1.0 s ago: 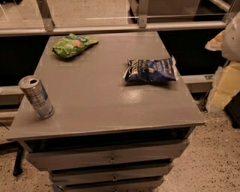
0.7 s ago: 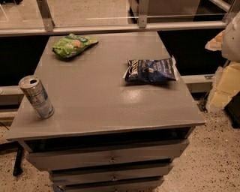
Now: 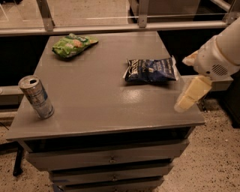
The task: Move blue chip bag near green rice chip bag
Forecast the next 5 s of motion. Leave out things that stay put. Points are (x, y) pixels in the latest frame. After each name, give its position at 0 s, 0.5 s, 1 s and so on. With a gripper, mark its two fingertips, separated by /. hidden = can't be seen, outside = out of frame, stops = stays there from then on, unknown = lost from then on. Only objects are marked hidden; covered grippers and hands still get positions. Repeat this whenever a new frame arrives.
blue chip bag: (151, 71) (151, 71) (151, 71) (150, 71) (149, 70) (151, 67) (158, 61) (152, 58) (136, 51) (119, 45) (110, 44)
robot gripper: (178, 109)/(183, 61) (158, 100)/(168, 57) (146, 93)/(157, 54) (141, 85)/(148, 59) (139, 74)/(144, 61) (143, 64)/(145, 58) (150, 56)/(153, 50) (144, 53)/(147, 47) (131, 47)/(134, 41) (114, 42)/(115, 36) (104, 42)/(105, 36)

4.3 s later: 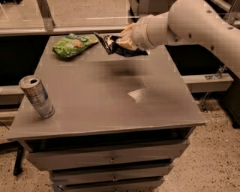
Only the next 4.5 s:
blue chip bag: (122, 45) (113, 44) (105, 43) (98, 43) (96, 42) (98, 44) stops
robot gripper: (117, 42)/(119, 36) (107, 42)/(109, 36) (98, 42)/(98, 36) (91, 41)/(91, 36) (90, 41)/(90, 36) (89, 47)/(90, 32) (93, 52)/(97, 25) (99, 57)/(107, 15) (116, 57)/(125, 10) (140, 55)/(147, 6)

